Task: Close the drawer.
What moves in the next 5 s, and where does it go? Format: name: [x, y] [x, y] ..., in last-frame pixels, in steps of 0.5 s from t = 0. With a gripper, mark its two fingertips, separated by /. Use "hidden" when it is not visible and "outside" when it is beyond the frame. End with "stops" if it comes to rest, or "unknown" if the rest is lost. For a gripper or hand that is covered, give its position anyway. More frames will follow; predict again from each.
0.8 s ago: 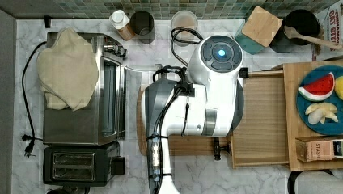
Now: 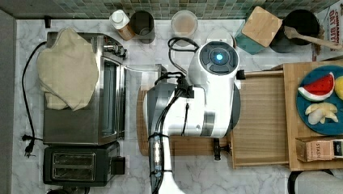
wooden drawer with black handle: [257, 119] [257, 119] [257, 119] [257, 119] [257, 119] [257, 119] [259, 119] [264, 119] [276, 118] [307, 117] [310, 117]
gripper: [196, 99]/[192, 96] [194, 109]/[189, 108] [196, 109]/[191, 109] [196, 113]/[192, 113] [199, 108]/[195, 108] [207, 113]/[202, 113] [214, 112]/[210, 112] [217, 109]/[213, 110] [232, 109]/[227, 109] [268, 110]/[264, 110] [270, 109]/[265, 109]

